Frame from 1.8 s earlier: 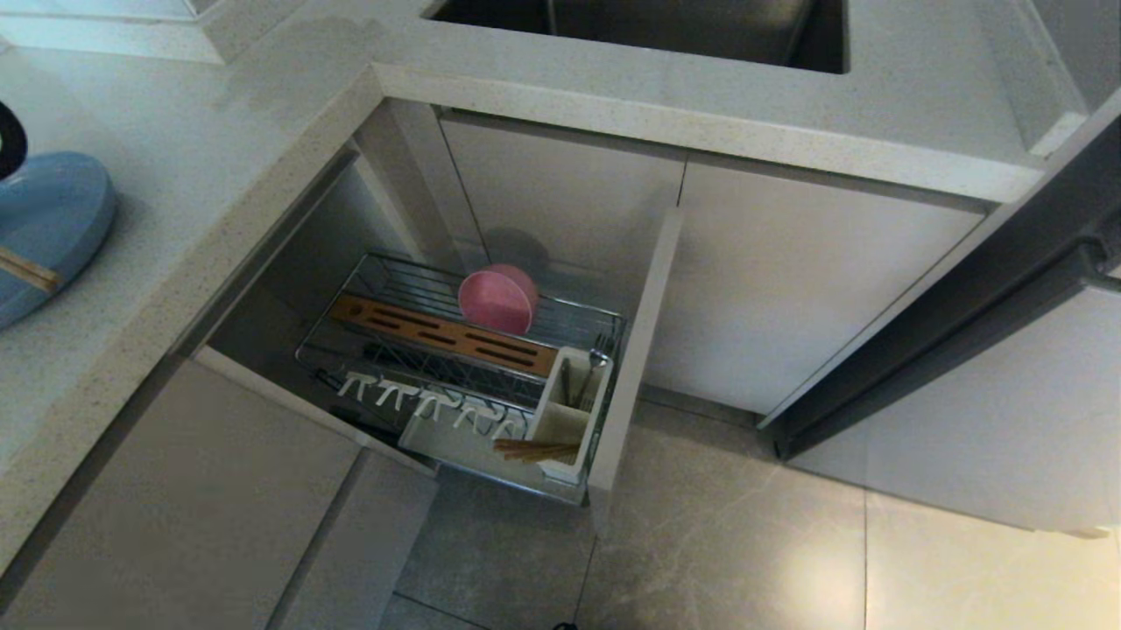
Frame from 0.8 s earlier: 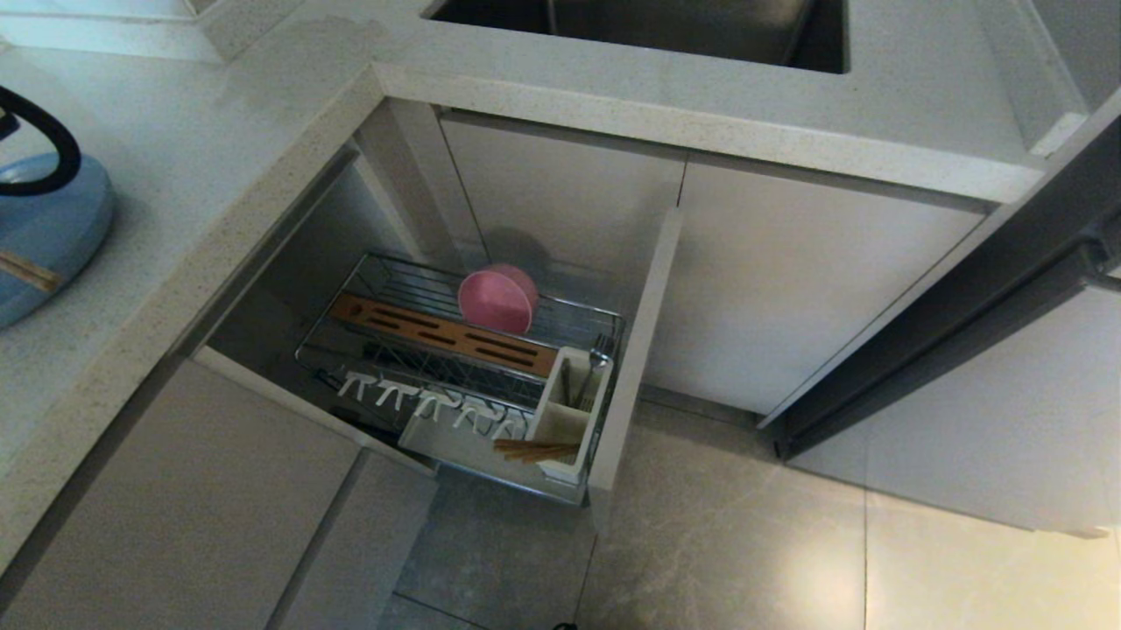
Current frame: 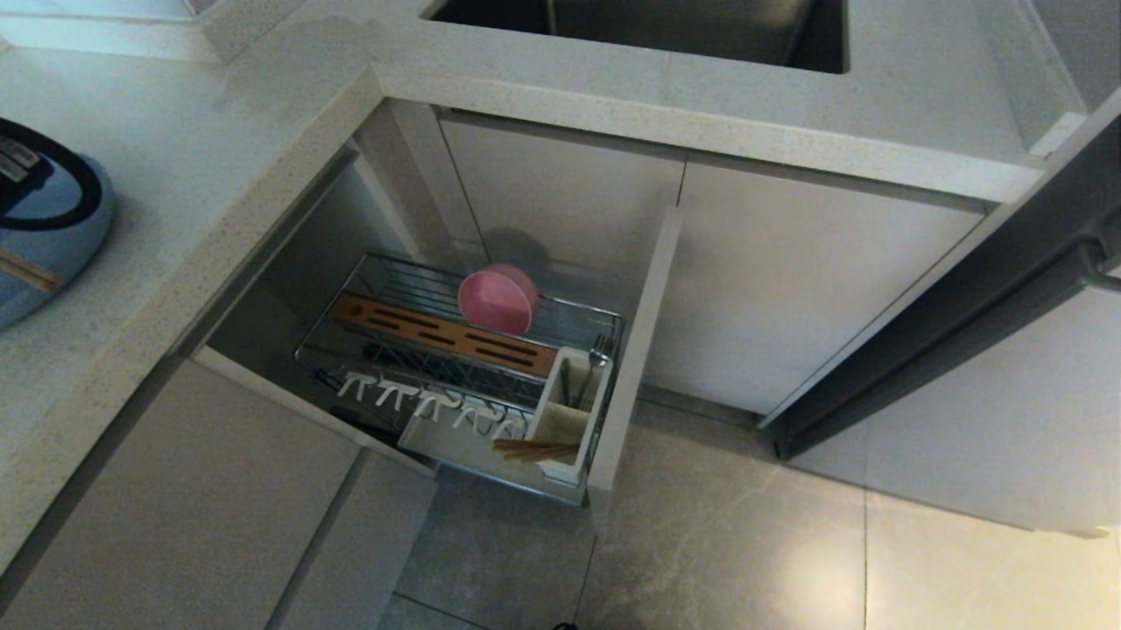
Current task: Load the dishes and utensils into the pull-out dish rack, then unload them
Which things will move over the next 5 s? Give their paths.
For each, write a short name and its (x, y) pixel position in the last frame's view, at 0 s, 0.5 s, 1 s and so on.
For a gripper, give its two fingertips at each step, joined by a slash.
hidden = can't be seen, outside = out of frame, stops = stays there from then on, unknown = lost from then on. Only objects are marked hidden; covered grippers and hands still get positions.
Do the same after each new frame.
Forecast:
wooden chopsticks: (21, 266) (21, 266) (21, 266) (21, 266) (14, 249) (7, 231) hidden hidden (70, 234) (147, 376) (259, 420)
robot's left gripper: outside/(22, 179) outside/(52, 194) outside/(68, 198) outside/(45, 219) (8, 244)/(22, 233) outside outside outside (36, 243)/(50, 246) (147, 434)/(155, 445) (311, 433)/(317, 441)

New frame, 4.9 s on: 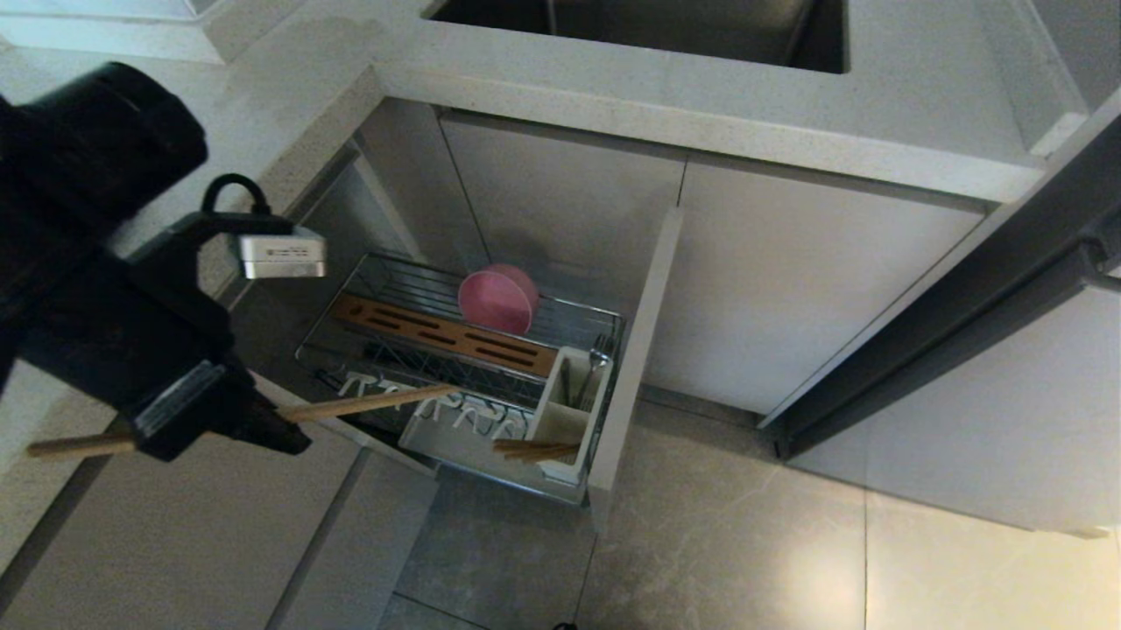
wooden chopsticks: (242, 420) (369, 420) (433, 415) (462, 418) (480, 432) (494, 440) (504, 441) (512, 444) (517, 448) (534, 450) (536, 449)
robot's left gripper: (290, 434)/(297, 443) (396, 433)/(402, 440) (438, 426)/(445, 433) (467, 429)/(474, 435) (473, 444)/(479, 450) (486, 450)/(493, 456) (510, 449)/(516, 455) (520, 446)/(526, 451) (517, 443)/(533, 457) (504, 426)/(543, 459) (473, 385)/(514, 418)

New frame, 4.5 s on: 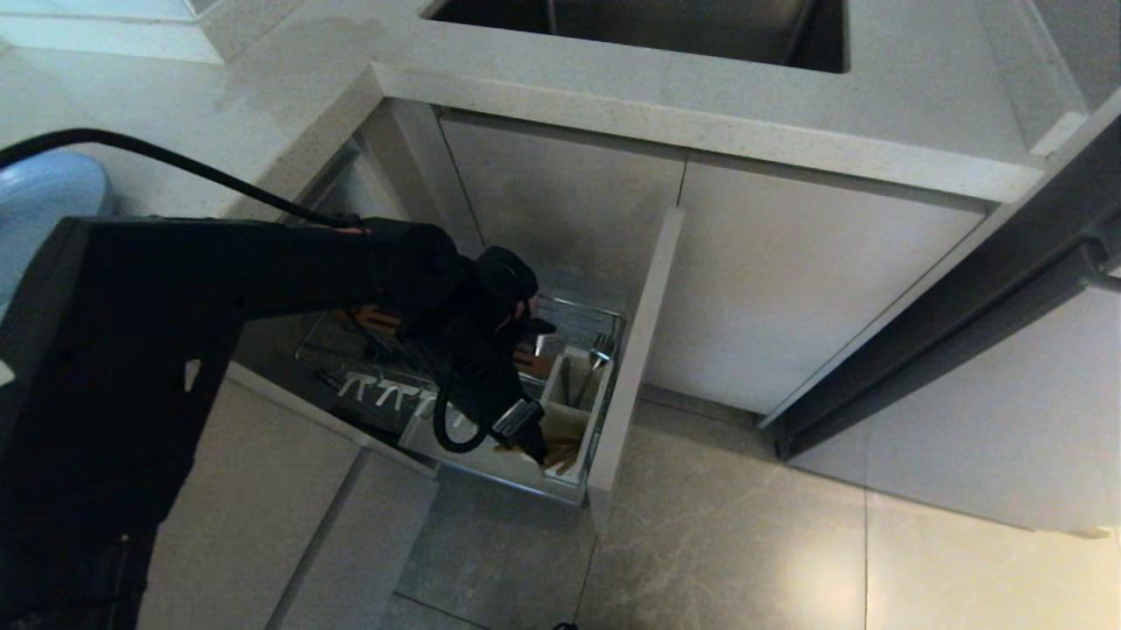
robot's left gripper: (505, 428)/(543, 460) (475, 388)/(519, 423) (454, 345)/(455, 346) (345, 251)/(347, 252) outside outside outside outside outside outside outside/(9, 234)

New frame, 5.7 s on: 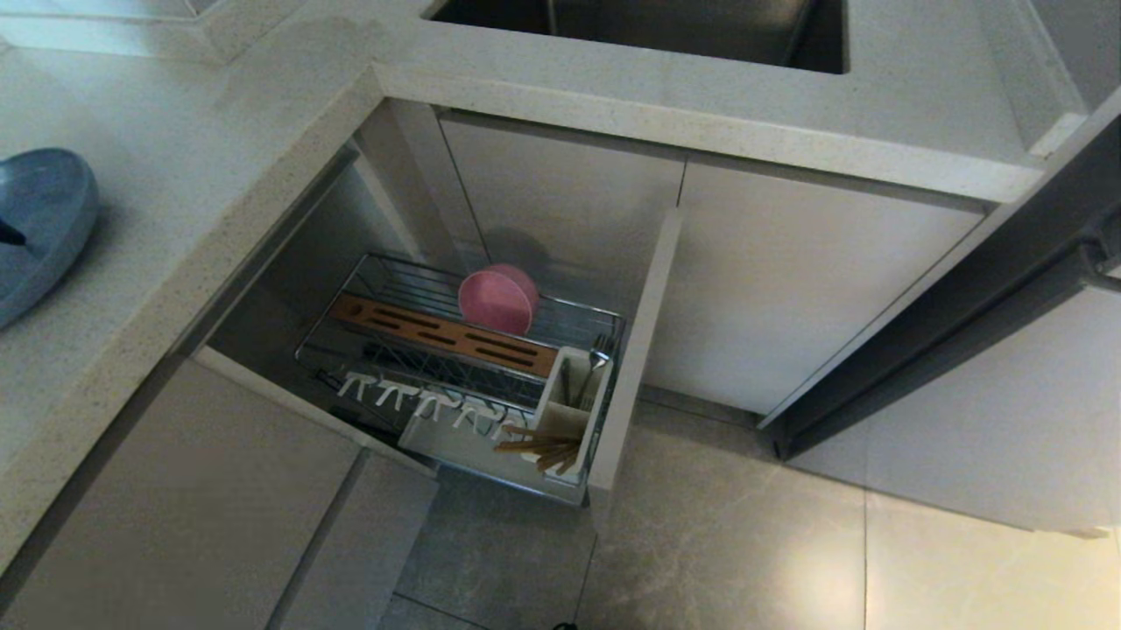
metal spoon: hidden hidden hidden hidden hidden (39, 170) (133, 383) (254, 415) (351, 427) (434, 428) (473, 421)
robot's left gripper: outside/(9, 242) outside outside outside outside (46, 162)/(49, 158) (175, 371)/(178, 369) (294, 415)/(297, 415) (399, 408)/(402, 408) (461, 427)/(463, 428) (505, 423)/(508, 423)

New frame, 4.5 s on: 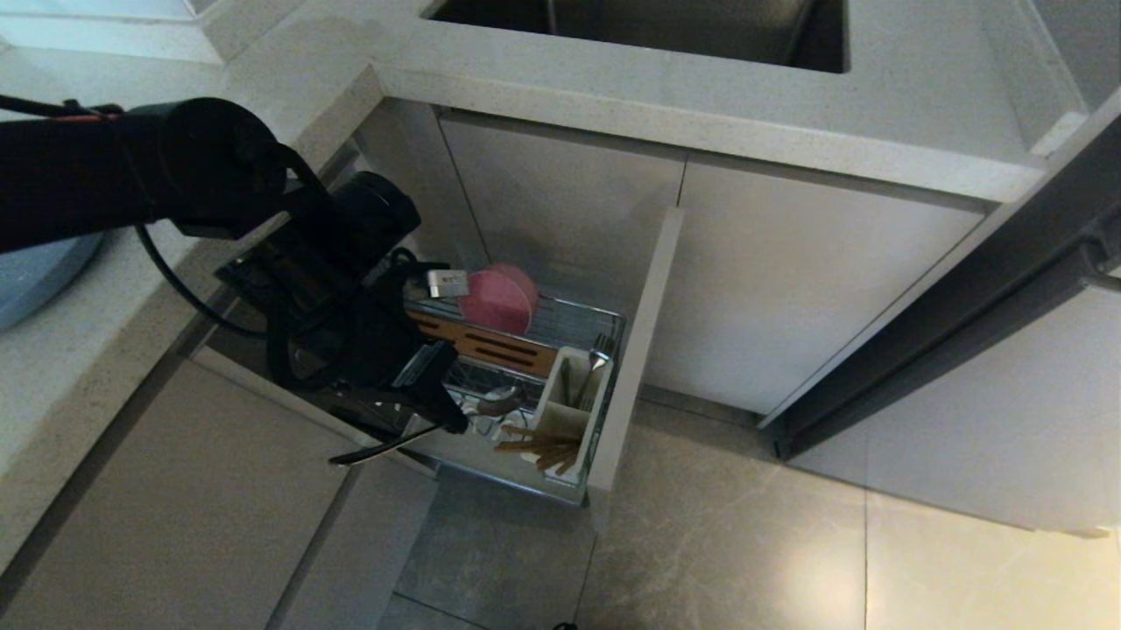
wooden chopsticks: (540, 448) (540, 448) (540, 448) (540, 448) (540, 448) (540, 448) (533, 449) (518, 448) (506, 441) (495, 434) (482, 430)
metal spoon: (431, 429) (470, 422) (510, 415) (518, 414) (520, 415) (520, 415) (522, 413) (527, 406) (532, 395) (537, 384) (522, 374)
blue plate: (14, 248) (14, 248) (14, 248) (14, 248) (14, 248) (14, 248) (11, 228) (5, 192) stops
pull-out dish rack drawer: (497, 369) (497, 369) (497, 369) (497, 369) (497, 369) (497, 369) (493, 364) (481, 354) (470, 348) (458, 343) (445, 340)
robot's left gripper: (457, 427)/(459, 427) (503, 423)/(505, 423) (527, 412)/(530, 412) (537, 408)/(539, 409) (537, 411)/(539, 412) (537, 412)/(539, 413) (537, 411)/(539, 412) (538, 409)/(539, 410) (536, 401)/(545, 404) (517, 387)/(557, 399) (499, 363)/(557, 380)

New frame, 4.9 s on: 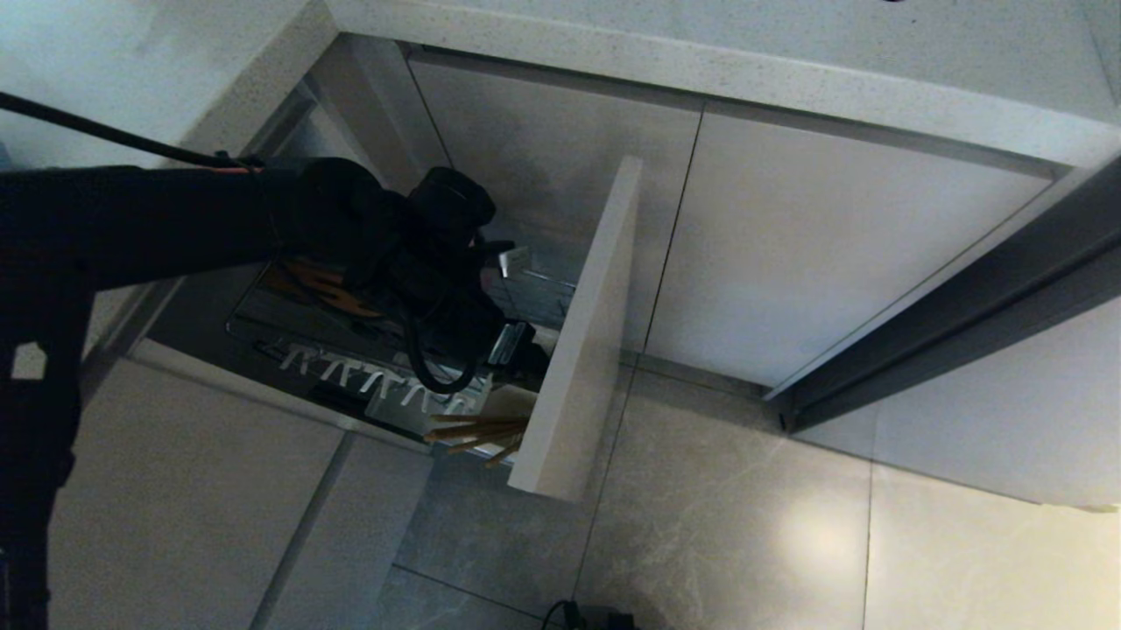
robot's left gripper: (501, 366)/(557, 382) (496, 355)/(561, 373) (485, 331)/(557, 349) (457, 303)/(538, 315) (432, 270)/(490, 274) (394, 199)/(397, 199) (119, 36)/(123, 35) outside outside outside outside

